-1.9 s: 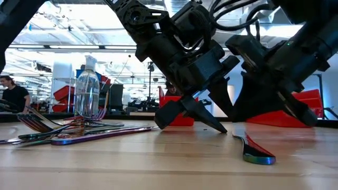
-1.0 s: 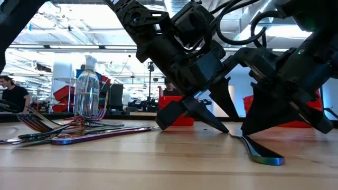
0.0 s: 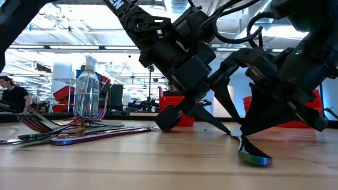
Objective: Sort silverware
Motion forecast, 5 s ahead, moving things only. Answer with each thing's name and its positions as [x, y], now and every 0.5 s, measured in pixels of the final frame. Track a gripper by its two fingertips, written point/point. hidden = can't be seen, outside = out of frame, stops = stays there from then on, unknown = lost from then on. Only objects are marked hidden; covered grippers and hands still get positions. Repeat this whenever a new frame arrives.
iridescent table knife: [249, 147] [253, 147] [260, 143] [269, 120] [233, 82] [181, 53] [180, 91] [177, 100] hidden hidden hidden
left gripper: [229, 133]/[241, 123] [230, 133]/[238, 126] [229, 130]/[232, 127] [216, 106]/[220, 104] [203, 49]/[208, 47] [184, 24]/[188, 21] [182, 70]/[186, 69] [172, 92]/[176, 89] [155, 84]/[159, 80] [133, 68]/[136, 66] [115, 89]/[118, 87]
right gripper: [243, 135]/[240, 130] [241, 135]/[238, 130] [243, 132]/[240, 127] [262, 111]/[259, 107] [276, 86]/[273, 82] [276, 87]/[273, 82] [276, 85]/[274, 81] [275, 84]/[272, 79] [244, 90]/[241, 86] [175, 110]/[172, 106] [143, 123]/[140, 119]

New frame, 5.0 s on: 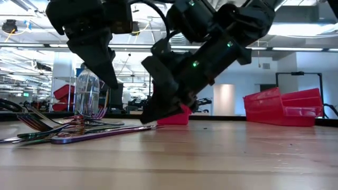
iridescent table knife: [104, 136] [106, 138] [140, 137] [166, 136] [178, 137] [178, 137] [178, 137] [187, 138] [246, 137] stops
left gripper: [115, 89]/[118, 87] [130, 82]/[134, 80] [137, 121]/[147, 118] [149, 138]/[160, 135] [173, 126]/[178, 121] [166, 126]/[175, 116] [174, 126]/[184, 115] [186, 131]/[193, 119] [192, 132]/[200, 121] [179, 132]/[191, 118] [174, 132]/[187, 117]
right gripper: [143, 123]/[140, 119] [157, 133]/[154, 128] [182, 132]/[179, 128] [188, 131]/[185, 127] [185, 112]/[182, 108] [205, 113]/[202, 109] [200, 122]/[197, 118] [203, 130]/[200, 126] [197, 131]/[194, 127] [194, 124]/[191, 120] [193, 127]/[190, 123]

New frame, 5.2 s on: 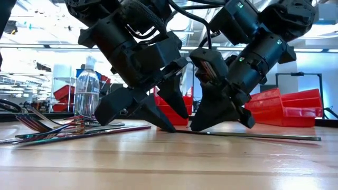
iridescent table knife: [244, 135] [244, 135] [246, 134] [243, 135] [222, 121] [181, 74] [171, 50] [171, 98] hidden hidden hidden
iridescent table knife: [86, 136] [86, 136] [101, 136] [86, 136] [83, 136] stops
red plastic bin: [173, 109] [173, 109] [173, 109] [173, 109] [173, 109] [173, 109] [173, 109] [173, 109] [170, 108] [166, 108] [165, 108]
left gripper: [174, 132]/[186, 118] [174, 132]/[188, 118] [187, 131]/[201, 115] [185, 131]/[189, 128] [176, 113]/[181, 110] [173, 50]/[177, 48] [172, 29]/[176, 27] [175, 93]/[180, 92] [153, 73]/[157, 71] [130, 52]/[133, 50] [103, 70]/[106, 68]
right gripper: [194, 131]/[191, 127] [194, 131]/[191, 127] [196, 130]/[193, 125] [199, 127]/[195, 122] [215, 100]/[211, 96] [243, 66]/[240, 62] [245, 74]/[242, 70] [247, 80]/[244, 75] [209, 87]/[207, 83] [171, 94]/[169, 91] [140, 118]/[136, 114]

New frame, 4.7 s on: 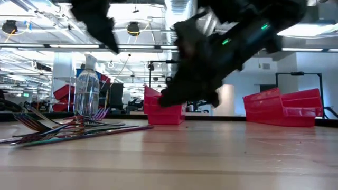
iridescent table knife: [83, 136] [83, 136] [98, 141] [235, 140] [262, 139] [260, 138] [260, 139] [260, 139] [261, 140] [263, 142] [264, 142]
left gripper: [116, 54]/[119, 52] [95, 81]/[98, 79] [107, 84]/[111, 81] [128, 118]/[136, 113] [175, 115]/[182, 110] [228, 103]/[234, 99] [242, 112]/[247, 104] [246, 125]/[251, 113] [250, 138]/[255, 122] [250, 142]/[256, 125] [251, 140]/[258, 123]
right gripper: [162, 107]/[159, 102] [125, 126]/[121, 121] [143, 131]/[139, 126] [186, 110]/[182, 106] [230, 110]/[226, 106] [275, 115]/[271, 111] [283, 123]/[278, 119] [281, 132]/[276, 127] [280, 140]/[274, 136] [280, 143]/[274, 139] [280, 140]/[273, 135]

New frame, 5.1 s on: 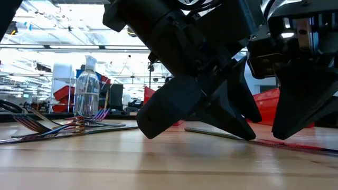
iridescent table knife: [264, 142] [265, 145] [267, 144] [267, 144] [278, 140] [283, 139] [280, 140] [276, 149] stops
left gripper: [252, 139]/[258, 122] [249, 143]/[255, 126] [247, 143]/[258, 126] [247, 143]/[260, 126] [261, 136]/[269, 127] [265, 134]/[270, 128] [254, 134]/[259, 127] [218, 138]/[227, 128] [215, 131]/[225, 121] [217, 134]/[228, 124] [220, 132]/[229, 122]
right gripper: [280, 139]/[273, 134] [275, 145]/[268, 139] [289, 147]/[281, 142] [298, 148]/[289, 144] [303, 145]/[294, 139] [306, 144]/[297, 138] [299, 144]/[290, 137] [285, 146]/[277, 140] [260, 115]/[253, 109] [274, 123]/[266, 117] [261, 137]/[253, 130]

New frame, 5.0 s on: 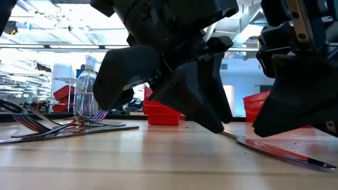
iridescent table knife: [275, 150] [275, 150] [275, 150] [275, 150] [275, 150] [275, 148] [274, 146] [274, 147] [277, 144] stops
left gripper: [220, 132]/[229, 122] [222, 131]/[232, 121] [226, 147]/[239, 135] [240, 148]/[254, 137] [255, 148]/[270, 139] [267, 148]/[279, 140] [272, 147]/[278, 142] [272, 147]/[277, 143] [272, 145]/[278, 139] [282, 143]/[292, 128] [279, 147]/[287, 134]
right gripper: [261, 137]/[253, 130] [258, 144]/[251, 137] [259, 144]/[252, 137] [264, 145]/[256, 138] [269, 146]/[261, 139] [273, 145]/[265, 138] [274, 144]/[267, 138] [276, 145]/[269, 139] [281, 141]/[275, 134] [293, 130]/[287, 124] [285, 132]/[279, 126]

